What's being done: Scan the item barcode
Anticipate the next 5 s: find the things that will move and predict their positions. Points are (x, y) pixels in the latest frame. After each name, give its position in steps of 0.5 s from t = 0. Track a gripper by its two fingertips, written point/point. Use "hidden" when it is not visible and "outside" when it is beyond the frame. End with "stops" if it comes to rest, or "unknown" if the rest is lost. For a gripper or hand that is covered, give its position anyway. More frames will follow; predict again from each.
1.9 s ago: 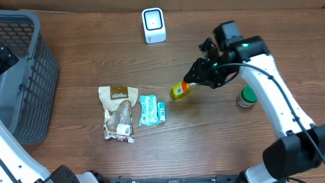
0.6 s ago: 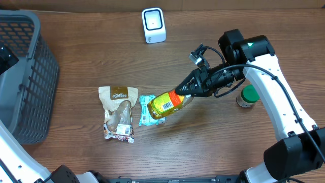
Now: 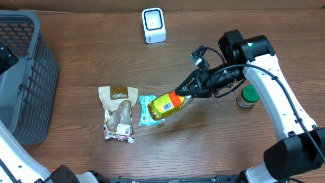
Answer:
yellow liquid bottle: (170, 104) (170, 103) (186, 100) (204, 73) (193, 46) (178, 36) (171, 34) hidden hidden (154, 7) (153, 8)
robot's right gripper: (179, 93)/(181, 95) (179, 93)/(181, 94) (190, 91)/(196, 90) (210, 69)/(218, 68) (194, 48)/(203, 46) (181, 34)/(189, 30) (158, 26)/(164, 20) (151, 14)/(156, 8) (152, 9)/(157, 3) (153, 15)/(157, 8) (154, 17)/(157, 10)

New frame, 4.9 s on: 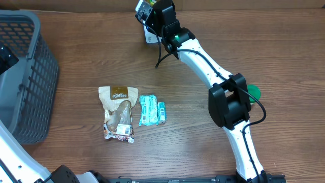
yellow liquid bottle: (153, 8) (153, 9) (154, 7) (203, 27) (239, 62) (255, 73) (258, 74) stops
robot's right gripper: (153, 16)/(157, 9) (154, 18)/(158, 11) (155, 14)/(160, 8) (196, 12)/(205, 10) (240, 55)/(248, 57) (256, 67)/(264, 70) (252, 67)/(269, 74) (252, 62)/(276, 72) (235, 41)/(260, 51) (190, 74)/(210, 77) (154, 109)/(176, 106)

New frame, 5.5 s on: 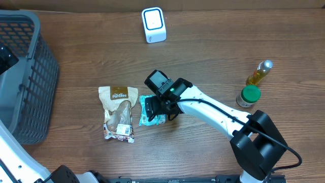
small teal tissue pack: (161, 112) (161, 112) (161, 112) (162, 112) (164, 111) (170, 106) (175, 104) (176, 104) (176, 105) (176, 105) (173, 105)
robot's right gripper: (150, 112)/(173, 109) (156, 111)/(168, 110) (156, 112)/(168, 110) (159, 114)/(169, 113) (163, 113)/(168, 113) (169, 106)/(172, 105) (174, 102)/(177, 102) (173, 103)/(181, 102) (173, 97)/(183, 96) (192, 93)/(192, 93) (183, 106)/(183, 106)

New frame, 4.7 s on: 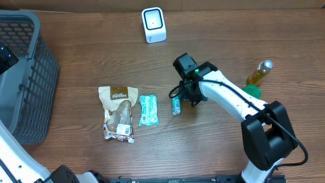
small teal tissue pack: (176, 105) (171, 105) (167, 106) (164, 107) (164, 107) (164, 107) (164, 107) (164, 108) (167, 104) stops
robot's right gripper: (190, 98)/(190, 98) (181, 107)/(181, 107) (177, 109)/(177, 109) (171, 105)/(176, 105) (169, 104)/(174, 104) (169, 105)/(174, 105) (166, 109)/(170, 109) (166, 109)/(171, 109) (169, 105)/(174, 106) (169, 103)/(174, 104) (171, 103)/(174, 103)

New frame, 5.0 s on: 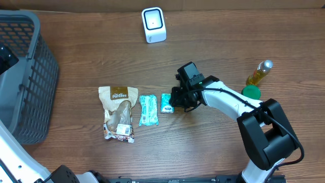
small teal tissue pack: (167, 103) (168, 103) (169, 103) (170, 100) (175, 105) (180, 117) (181, 119) (181, 119) (181, 119) (180, 119) (185, 108)
robot's right gripper: (171, 103)/(174, 103) (173, 103)/(175, 103) (174, 104)/(174, 104) (174, 96)/(174, 96) (182, 103)/(182, 103) (187, 117)/(187, 117) stops

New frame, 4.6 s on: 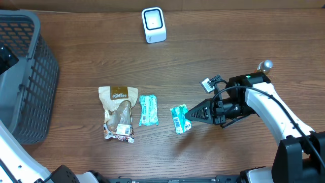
small teal tissue pack: (180, 118) (186, 105) (192, 92) (199, 74) (198, 39) (174, 24) hidden hidden hidden hidden hidden
robot's right gripper: (187, 116)/(187, 116) (185, 114)/(185, 114) (190, 98)/(190, 98) (206, 71)/(206, 71) (205, 38)/(205, 38) (176, 24)/(176, 24) (164, 17)/(164, 17) (159, 12)/(159, 12) (157, 17)/(157, 17) (156, 14)/(156, 14) (157, 6)/(157, 6)

